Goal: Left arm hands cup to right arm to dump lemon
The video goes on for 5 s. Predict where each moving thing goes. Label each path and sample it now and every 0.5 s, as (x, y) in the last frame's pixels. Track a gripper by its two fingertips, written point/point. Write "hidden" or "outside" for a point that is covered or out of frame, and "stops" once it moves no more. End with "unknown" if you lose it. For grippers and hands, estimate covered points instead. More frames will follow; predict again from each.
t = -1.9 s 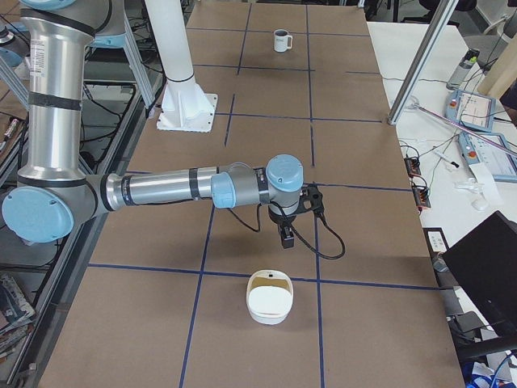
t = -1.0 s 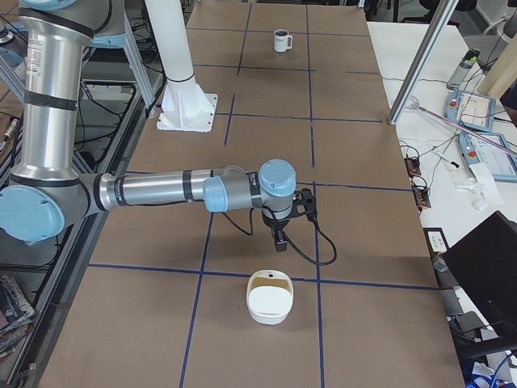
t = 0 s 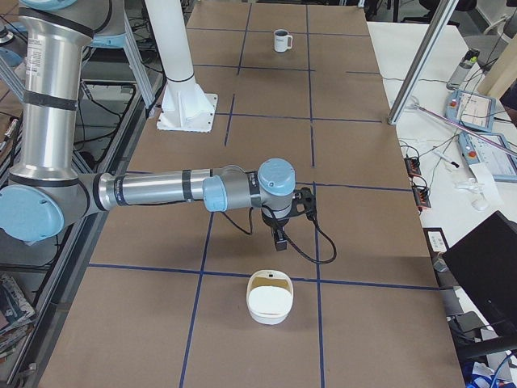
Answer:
white mug: (282, 40) (282, 40) (282, 40) (282, 40) (282, 41) (282, 41) (285, 44) (290, 51) (296, 58) (294, 69) (294, 77)
robot's left gripper: outside/(286, 3) outside/(283, 5) (292, 18)/(290, 23) (287, 29)/(286, 34) (284, 33)/(282, 38) (280, 39)/(279, 42) (282, 41)/(282, 41) (291, 41)/(291, 42) (295, 54)/(295, 54) (287, 67)/(287, 67) (291, 74)/(291, 75)
robot's right gripper: (273, 219)/(279, 245) (269, 221)/(276, 248) (269, 221)/(275, 247) (268, 218)/(275, 244) (268, 216)/(275, 242) (268, 215)/(275, 240) (272, 206)/(282, 230) (296, 173)/(308, 192) (302, 135)/(312, 151) (299, 114)/(310, 128) (297, 108)/(306, 121)

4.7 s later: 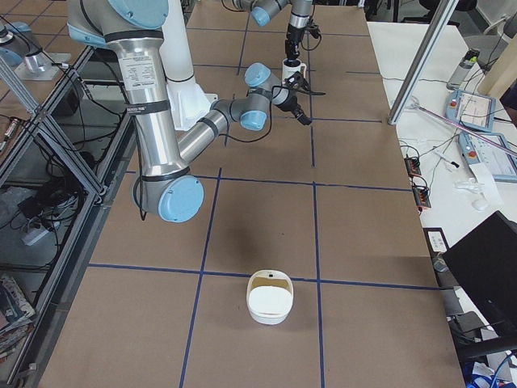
white mug: (292, 74) (295, 80) (298, 86) (300, 93) (292, 95) (287, 95) (284, 95) (285, 98) (287, 103) (289, 108) (296, 122)
robot's left gripper: (288, 69)/(288, 70) (292, 77)/(293, 77) (297, 85)/(298, 85) (295, 88)/(296, 89) (288, 90)/(288, 91) (282, 91)/(282, 92) (280, 90)/(280, 91) (278, 89)/(278, 90) (277, 82)/(282, 88) (286, 63)/(293, 67) (289, 58)/(296, 62)
robot's right gripper: (300, 110)/(309, 123) (295, 105)/(303, 117) (286, 94)/(294, 105) (281, 92)/(289, 103) (279, 92)/(287, 103) (278, 93)/(286, 103) (278, 93)/(286, 103) (278, 94)/(286, 104) (279, 95)/(286, 104) (281, 102)/(288, 111) (298, 118)/(301, 131)

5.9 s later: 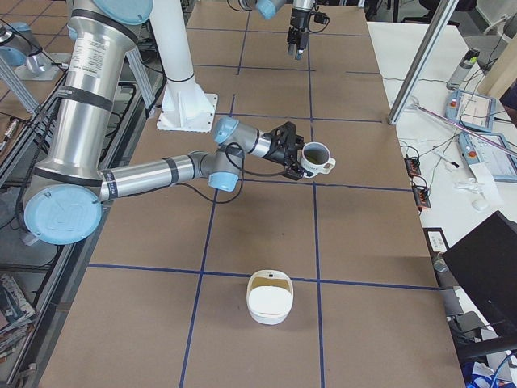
white mug: (316, 159) (309, 198) (298, 224) (286, 248) (281, 255) (281, 257) (285, 256) (299, 236) (313, 217) (325, 188) (329, 157)
lemon: hidden (305, 201) hidden hidden hidden hidden (265, 280) hidden hidden hidden hidden
robot's right gripper: (313, 154)/(313, 175) (311, 187)/(306, 212) (300, 226)/(290, 248) (295, 242)/(283, 256) (289, 251)/(276, 253) (291, 255)/(278, 249) (291, 260)/(279, 249) (302, 243)/(289, 236) (323, 216)/(308, 217) (339, 176)/(323, 186) (340, 142)/(328, 160)

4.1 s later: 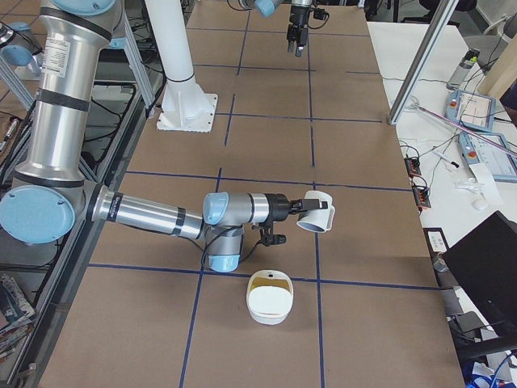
white mug: (317, 211) (329, 178) (329, 148) (327, 119) (320, 104) (310, 97) (303, 91) (303, 90) (303, 89) (302, 88) (305, 81)
robot's left gripper: (290, 56)/(298, 59) (291, 56)/(298, 60) (291, 57)/(299, 61) (293, 57)/(300, 61) (295, 59)/(302, 63) (297, 66)/(305, 72) (294, 74)/(300, 80) (294, 76)/(300, 81) (294, 79)/(300, 84) (296, 81)/(297, 82) (299, 76)/(299, 77)
robot's right gripper: (328, 205)/(312, 209) (340, 165)/(325, 178) (341, 132)/(331, 151) (332, 108)/(326, 126) (311, 100)/(311, 114) (303, 96)/(304, 107) (302, 91)/(304, 100) (301, 89)/(304, 98) stops

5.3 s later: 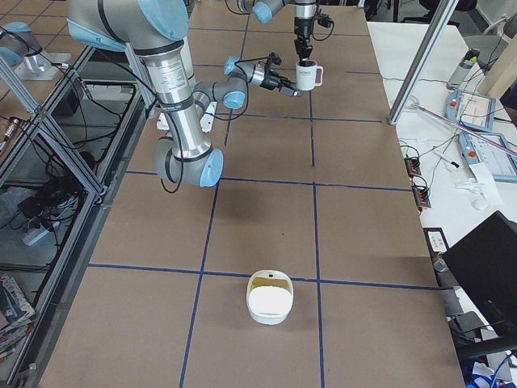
white mug: (308, 76) (304, 62) (301, 48) (295, 44) (287, 42) stops
robot's left gripper: (302, 69)/(302, 70) (305, 48)/(306, 48) (299, 41)/(299, 42) (287, 38)/(287, 39) (275, 37)/(275, 37) (279, 37)/(280, 38) (281, 36)/(283, 38) (285, 19)/(288, 23) (288, 5)/(288, 9) outside/(280, 3) outside/(278, 3)
robot's right gripper: (298, 88)/(302, 95) (298, 88)/(303, 96) (308, 96)/(314, 106) (322, 113)/(329, 127) (326, 131)/(335, 147) (323, 141)/(332, 159) (321, 147)/(329, 167) (313, 175)/(319, 198) (278, 212)/(280, 239) (268, 216)/(268, 244) (270, 216)/(270, 244)

